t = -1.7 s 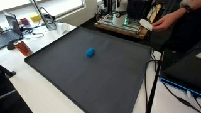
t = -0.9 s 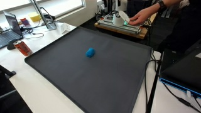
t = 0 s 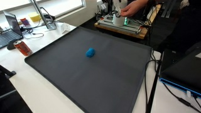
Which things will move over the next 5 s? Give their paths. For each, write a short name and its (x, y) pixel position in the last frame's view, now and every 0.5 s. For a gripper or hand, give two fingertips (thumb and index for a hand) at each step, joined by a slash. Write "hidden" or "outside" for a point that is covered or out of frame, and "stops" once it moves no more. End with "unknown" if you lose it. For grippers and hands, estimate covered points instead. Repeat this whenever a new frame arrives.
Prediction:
white dough scraper: (117, 6) (119, 6) (121, 6) (121, 6) (120, 8) (113, 10) (108, 15) (105, 28) (102, 44) (97, 56) (92, 59)
human hand: (121, 10)/(121, 14) (122, 9)/(122, 14) (132, 12)/(131, 17) (183, 39)/(181, 40) outside outside outside outside outside outside outside
gripper: (111, 7)/(119, 2) (116, 5)/(119, 4) (119, 4)/(119, 4) (121, 4)/(122, 4) (118, 7)/(118, 7) (108, 9)/(108, 9) (105, 12)/(105, 12) (104, 26)/(105, 27) (100, 44)/(101, 44) (96, 56)/(96, 56) (91, 59)/(91, 59)

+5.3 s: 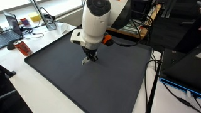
white dough scraper: (89, 59) (88, 57) (87, 54) (85, 52) (79, 48) stops
gripper: (88, 58)/(88, 58) (86, 57)/(86, 57) (87, 56)/(87, 57) (82, 51)/(82, 51) (77, 48)/(77, 48) (75, 46)/(75, 46) (76, 47)/(76, 47) (77, 48)/(77, 48) (79, 45)/(79, 45) (79, 47)/(79, 47) (77, 48)/(77, 48)

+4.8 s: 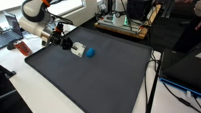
white dough scraper: (78, 49) (79, 45) (76, 44) (67, 44) (66, 44) (66, 43) (69, 41) (74, 40) (83, 35) (86, 37) (89, 40)
gripper: (77, 49)/(77, 49) (78, 45)/(78, 45) (76, 45)/(76, 45) (62, 44)/(62, 44) (55, 42)/(55, 42) (60, 42)/(60, 42) (69, 40)/(69, 40) (71, 39)/(72, 39) (82, 33)/(82, 33) (89, 34)/(89, 34) (89, 37)/(90, 37)

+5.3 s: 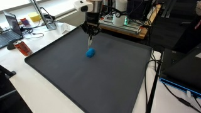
white dough scraper: (90, 41) (90, 46) (89, 50) (88, 51) (88, 51) (88, 52) (87, 52) (87, 50) (87, 45) (85, 36) (83, 27)
gripper: (90, 39)/(90, 39) (90, 44)/(90, 44) (89, 47)/(90, 47) (88, 48)/(89, 48) (88, 49)/(88, 49) (88, 50)/(88, 50) (87, 50)/(88, 50) (87, 49)/(87, 49) (87, 45)/(87, 45) (84, 36)/(84, 36) (83, 25)/(83, 25)

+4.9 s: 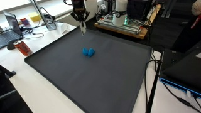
white dough scraper: (83, 28) (84, 27) (85, 26) (86, 26) (88, 30) (90, 34) (91, 40) (90, 40) hidden hidden hidden
gripper: (82, 26)/(83, 26) (87, 22)/(87, 22) (85, 22)/(86, 22) (85, 23)/(85, 23) (88, 26)/(89, 26) (91, 32)/(92, 32) (93, 38)/(93, 38) (92, 38)/(92, 38) (94, 42)/(94, 42) (94, 47)/(94, 48) (91, 45)/(91, 46)

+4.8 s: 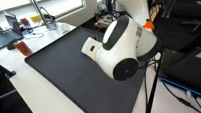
white dough scraper: hidden hidden hidden (75, 53) (67, 54) (67, 52) (66, 50) (70, 46) (74, 40) (82, 35) (89, 32)
gripper: (92, 46)/(92, 46) (87, 45)/(88, 45) (81, 49)/(82, 50) (74, 53)/(74, 53) (65, 54)/(66, 54) (60, 57)/(60, 57) (63, 51)/(64, 51) (68, 46)/(68, 46) (73, 40)/(73, 40) (81, 34)/(81, 34) (89, 32)/(89, 31)

